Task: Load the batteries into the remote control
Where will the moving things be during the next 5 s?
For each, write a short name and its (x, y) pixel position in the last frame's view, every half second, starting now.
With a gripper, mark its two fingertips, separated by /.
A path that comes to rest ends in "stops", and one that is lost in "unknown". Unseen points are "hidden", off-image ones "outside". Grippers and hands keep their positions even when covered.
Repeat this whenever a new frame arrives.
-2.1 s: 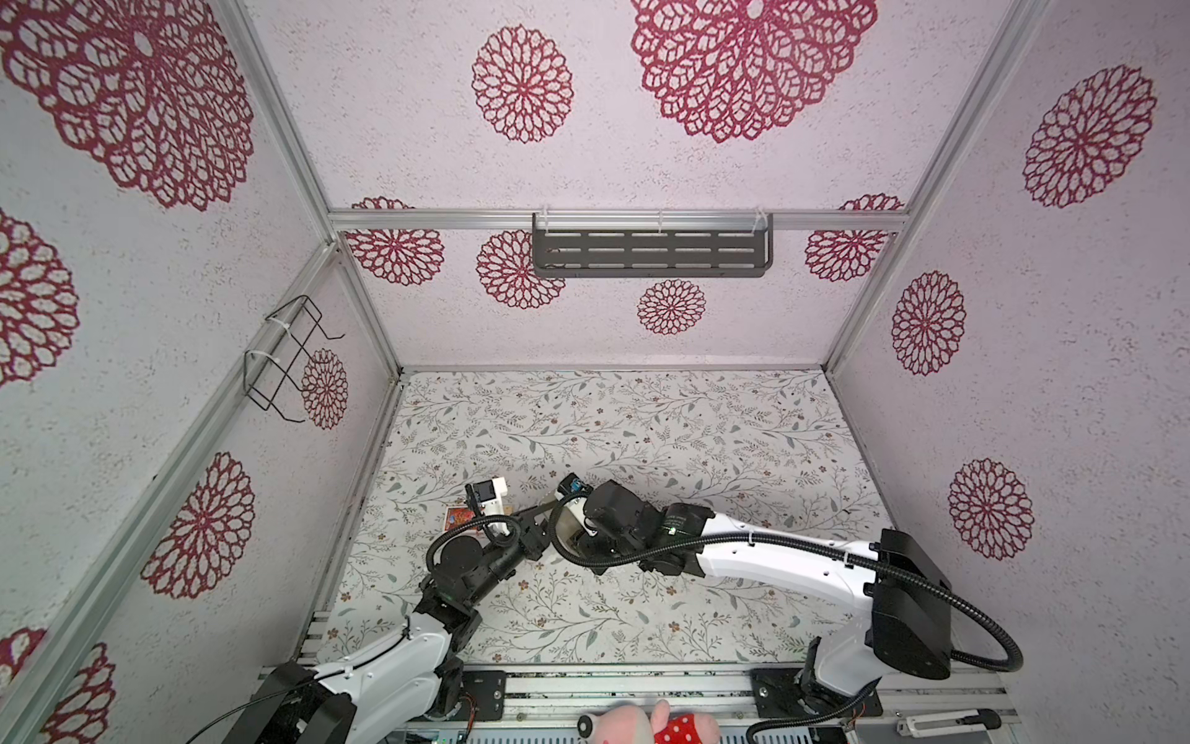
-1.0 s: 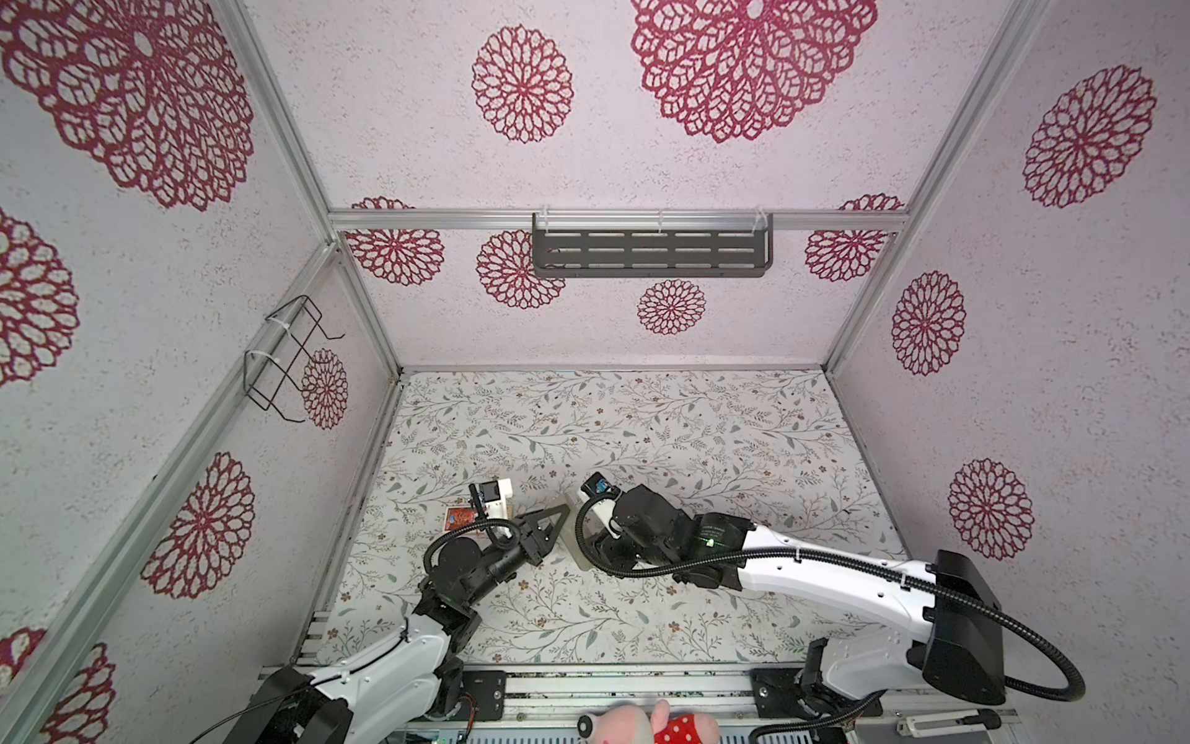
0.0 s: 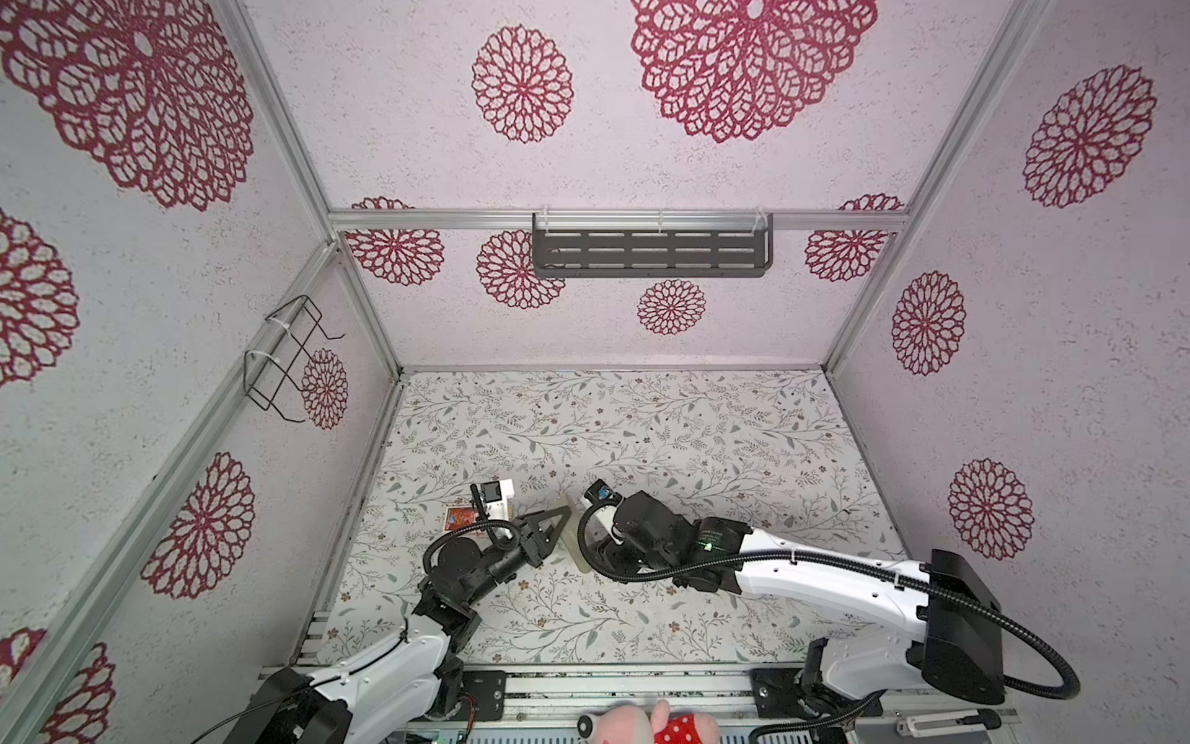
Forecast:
white remote control: (580, 530) (579, 532) (577, 528) (574, 520) (573, 517) (575, 517) (588, 506) (594, 504) stops
robot's left gripper: (566, 511)/(570, 511) (564, 515)/(569, 515) (562, 514)/(567, 515) (556, 502)/(561, 502) (555, 501)/(560, 501) (556, 503)/(561, 501) (555, 496)/(571, 499) (573, 497)/(586, 512) (597, 498)/(607, 519) (604, 500)/(609, 514) (606, 501)/(610, 519)
robot's right gripper: (588, 552)/(610, 530) (587, 554)/(608, 533) (585, 554)/(609, 531) (569, 551)/(600, 521) (565, 547)/(590, 522) (568, 547)/(586, 529) (588, 536)/(606, 520) (596, 532)/(610, 514) (596, 547)/(604, 527) stops

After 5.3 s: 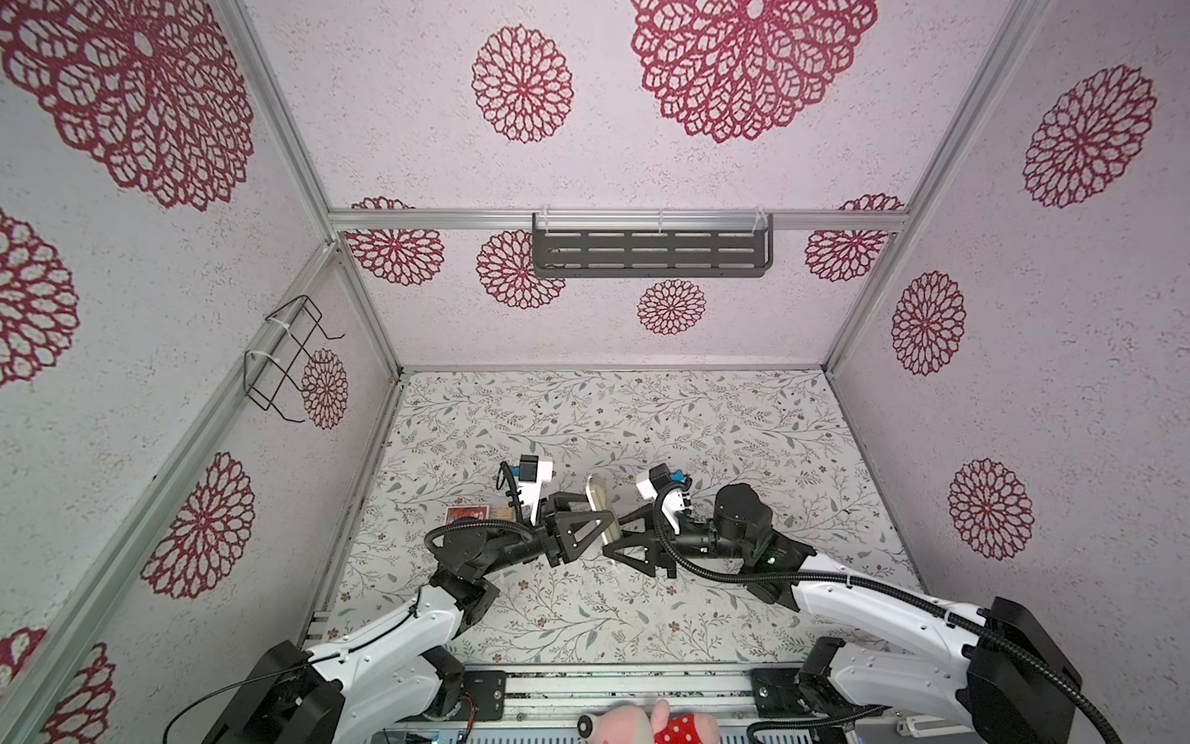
white remote control: (602, 510) (603, 508) (605, 508) (603, 506) (587, 509) (565, 526) stops
robot's left gripper: (609, 503)/(613, 518) (609, 502)/(613, 516) (611, 504)/(615, 517) (610, 501)/(615, 512) (579, 485)/(597, 487) (551, 513)/(574, 510) (549, 522)/(572, 520) (550, 523)/(574, 521) (551, 527)/(574, 524) (541, 522)/(586, 516) (479, 480)/(528, 470)
robot's right gripper: (604, 549)/(607, 530) (603, 548)/(605, 530) (602, 547)/(605, 528) (601, 548)/(610, 520) (615, 542)/(634, 512) (631, 525)/(664, 501) (634, 522)/(669, 498) (639, 529)/(675, 503) (643, 529)/(681, 503) (658, 523)/(699, 500) (736, 502)/(791, 501)

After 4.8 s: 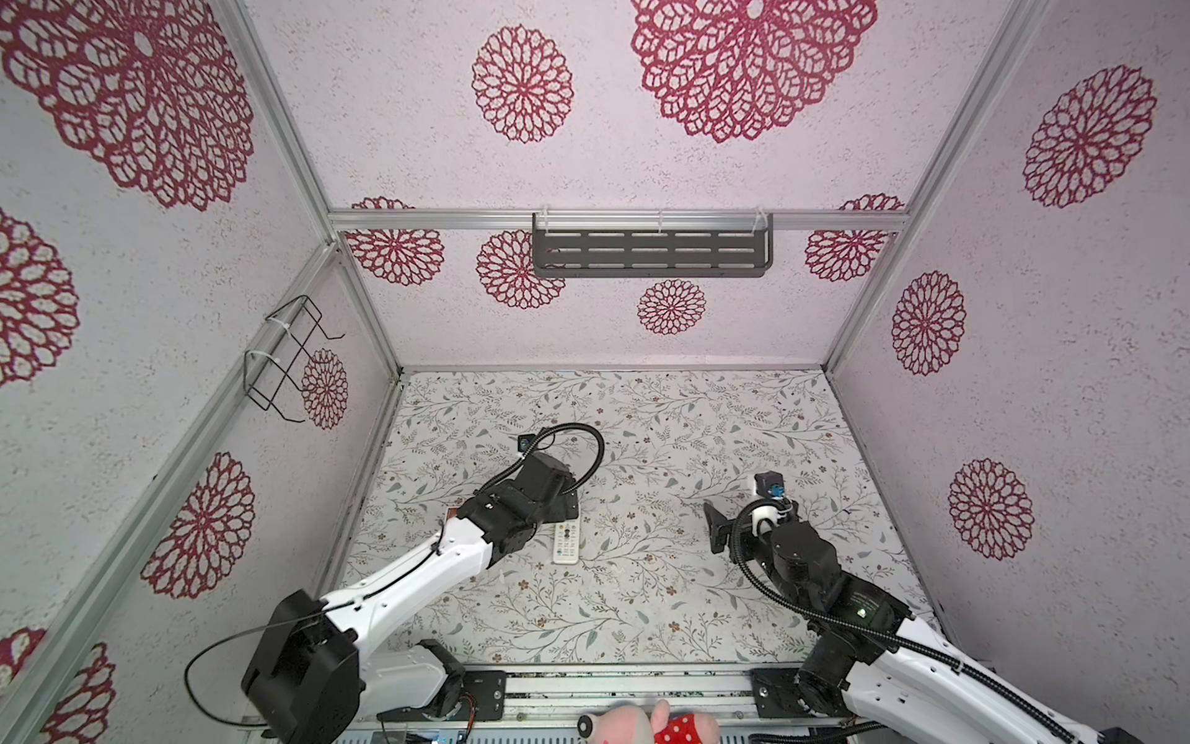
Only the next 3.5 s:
robot's left gripper: (520, 494)/(568, 489) (429, 488)/(480, 472) (412, 486)/(459, 474) (403, 472)/(451, 457) (402, 476)/(449, 459) (396, 470)/(442, 452) stops
robot's right gripper: (705, 506)/(755, 495) (767, 496)/(823, 507) (781, 492)/(834, 506) (778, 488)/(829, 501) (775, 477)/(825, 488) stops

